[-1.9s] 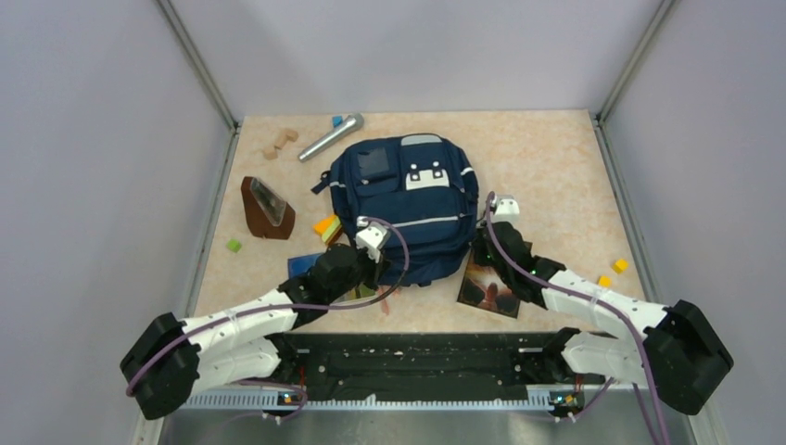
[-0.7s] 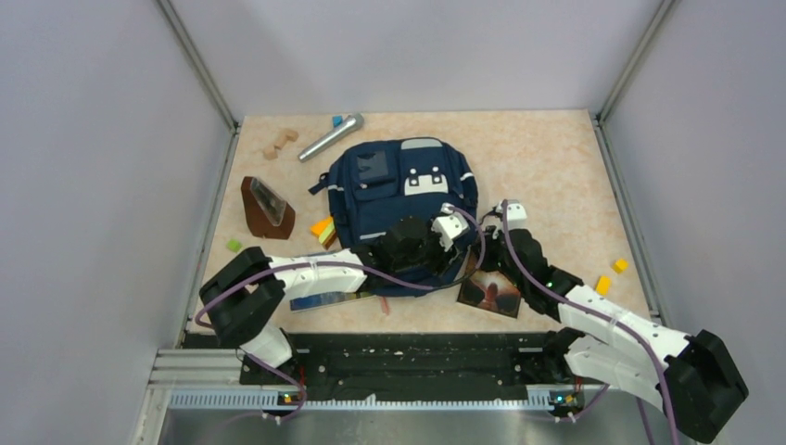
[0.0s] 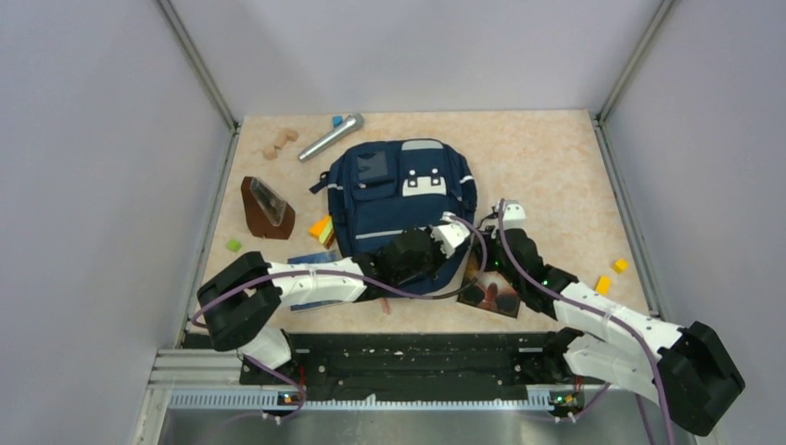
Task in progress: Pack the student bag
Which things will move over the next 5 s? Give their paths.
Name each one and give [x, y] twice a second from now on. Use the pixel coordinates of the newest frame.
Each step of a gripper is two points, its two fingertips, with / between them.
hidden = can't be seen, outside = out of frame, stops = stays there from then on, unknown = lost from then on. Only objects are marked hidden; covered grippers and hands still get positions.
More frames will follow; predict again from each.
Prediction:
robot's left gripper: [451, 249]/[451, 249] [440, 251]/[440, 251] [429, 252]/[429, 252] [421, 253]/[421, 253] [414, 255]/[419, 263] [411, 238]/[430, 260] [409, 237]/[430, 262] [408, 247]/[427, 270] [414, 251]/[425, 263] [417, 253]/[417, 253] [416, 250]/[416, 250]
robot's right gripper: [476, 245]/[476, 245] [475, 240]/[475, 240] [475, 234]/[475, 234] [472, 228]/[472, 228] [470, 227]/[484, 227] [466, 225]/[492, 223] [441, 228]/[463, 222] [445, 222]/[460, 219] [445, 217]/[452, 215] stops

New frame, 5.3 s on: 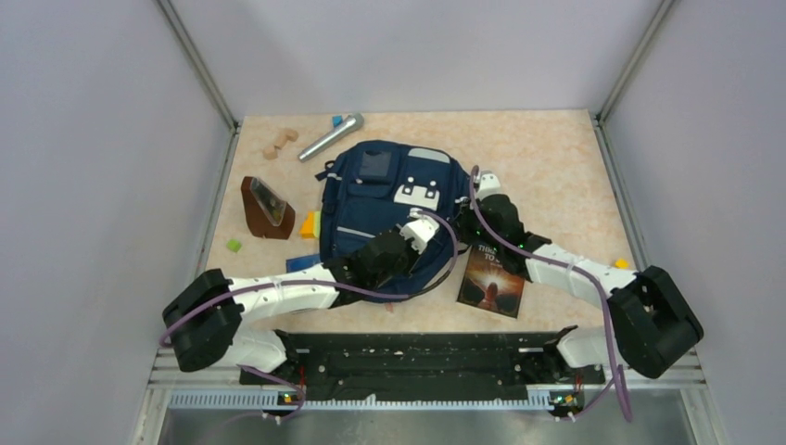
navy blue backpack: [393, 220] [394, 219] [394, 219] [394, 219] [394, 219] [394, 219] [394, 219] [395, 219] [397, 216] [401, 211] [404, 203]
robot's left gripper: [418, 246]/[418, 246] [421, 240]/[421, 240] [421, 242]/[421, 242] [421, 243]/[421, 243] [420, 244]/[420, 244] [420, 244]/[420, 244] [419, 243]/[419, 243] [420, 242]/[420, 242] [427, 237]/[427, 237] [439, 226]/[439, 226] [450, 213]/[450, 213]
robot's right gripper: [452, 222]/[452, 222] [456, 230]/[463, 229] [453, 224]/[461, 224] [447, 214]/[455, 214] [443, 220]/[450, 220] [443, 224]/[449, 225] [445, 225]/[446, 226] [447, 232]/[448, 232] [447, 239]/[449, 239] stops

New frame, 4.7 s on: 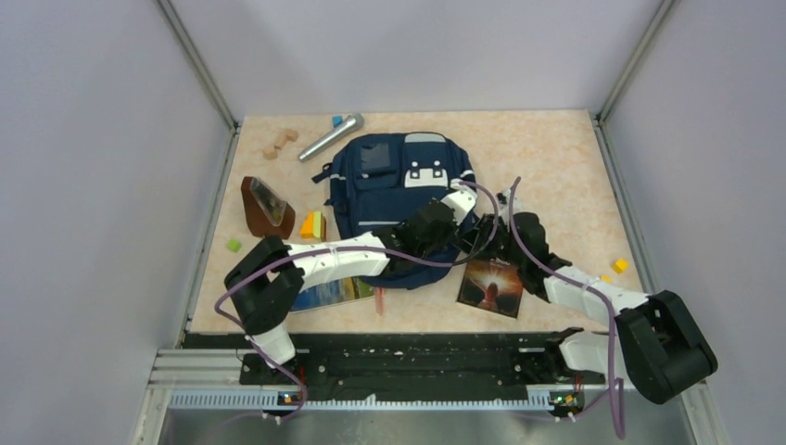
robot's left gripper: [445, 221]/[445, 221] [455, 205]/[455, 205] [434, 198]/[452, 208] [393, 210]/[417, 229] [377, 215]/[399, 235] [379, 225]/[393, 240] [389, 233]/[389, 233] [399, 226]/[399, 226] [407, 226]/[407, 226] stops
robot's right gripper: [452, 241]/[453, 241] [446, 250]/[447, 250] [446, 250]/[447, 250] [447, 250]/[448, 250] [448, 250]/[449, 250] [449, 250]/[450, 250] [450, 251]/[451, 251] [455, 242]/[456, 242] [440, 249]/[441, 249] [414, 256]/[415, 256] [397, 254]/[398, 253]

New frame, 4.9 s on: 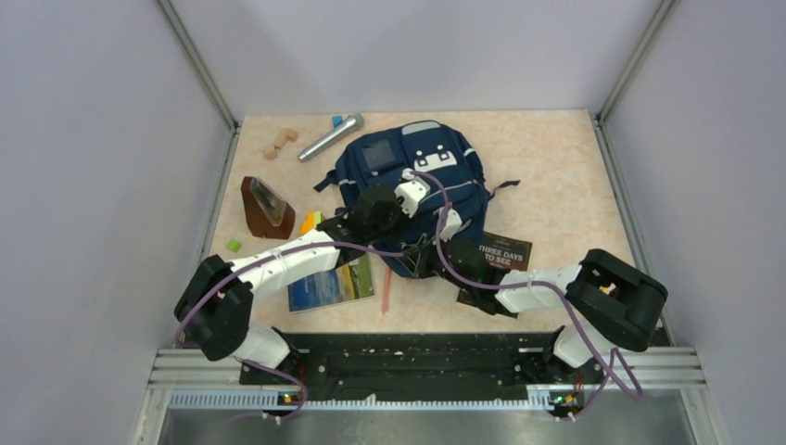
robot's left gripper: [409, 222]/[409, 222] [409, 220]/[409, 220] [406, 217]/[408, 219] [403, 215]/[407, 218] [384, 227]/[402, 239] [384, 240]/[397, 245] [382, 242]/[395, 247] [385, 242]/[400, 249] [395, 245]/[407, 252] [402, 243]/[409, 248] [407, 249]/[407, 249]
robot's right gripper: [397, 255]/[398, 254] [402, 252]/[413, 248] [453, 226]/[467, 226] [444, 227]/[459, 229] [441, 219]/[453, 220] [441, 219]/[449, 221] [441, 216]/[447, 217] [445, 206]/[446, 206] stops

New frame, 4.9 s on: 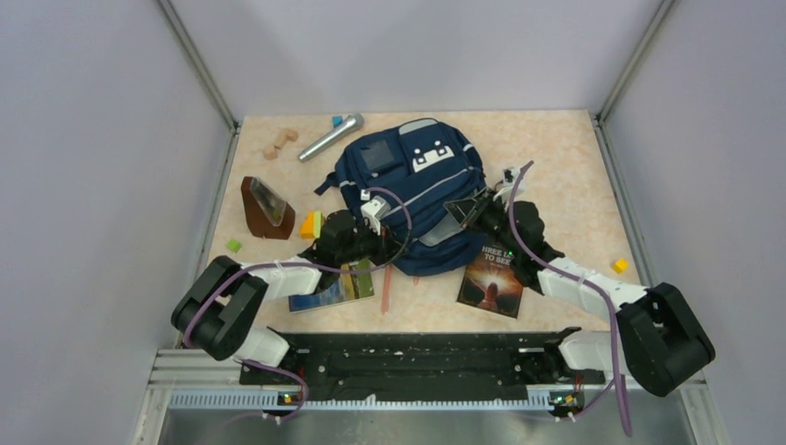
robot's left gripper: [407, 249]/[407, 249] [407, 246]/[411, 249] [409, 247]/[409, 247] [389, 239]/[389, 239] [372, 229]/[372, 229] [359, 207]/[359, 207] [359, 197]/[360, 198] [382, 187]/[408, 205] [412, 204]/[438, 228] [424, 208]/[424, 209] [409, 201]/[410, 201]
robot's right gripper: [446, 203]/[447, 203] [446, 203]/[447, 203] [446, 203]/[447, 204] [454, 202]/[455, 203] [455, 203]/[455, 204] [453, 205]/[454, 205] [451, 204]/[452, 204] [452, 203]/[453, 203] [452, 203]/[453, 203] [455, 203]/[456, 203] [507, 216]/[526, 226]

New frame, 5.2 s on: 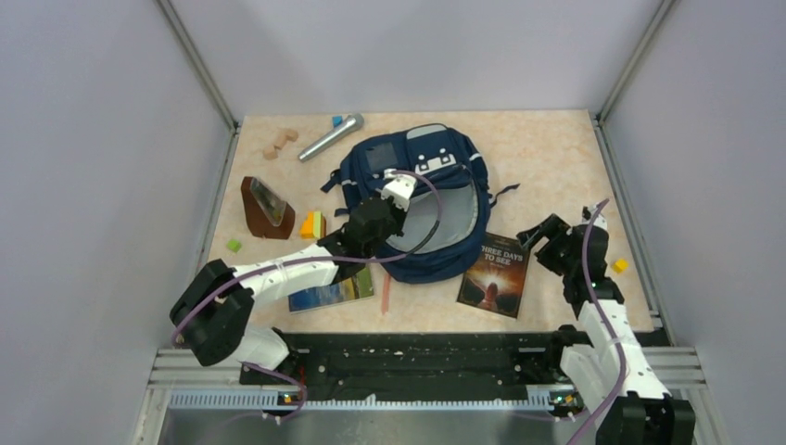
dark book titled Three Days to See: [495, 275] [492, 274] [488, 273] [480, 271] [470, 267] [464, 266] [458, 265] [454, 263] [449, 263] [440, 262] [431, 262]
robot's right gripper: [520, 235]/[540, 250] [513, 256]/[532, 271] [505, 259]/[520, 270] [498, 256]/[508, 263] [491, 255]/[498, 259] [485, 263]/[490, 266] [482, 262]/[487, 265] [480, 254]/[484, 257] [476, 261]/[479, 264] [469, 257]/[470, 257] [459, 261]/[460, 262]

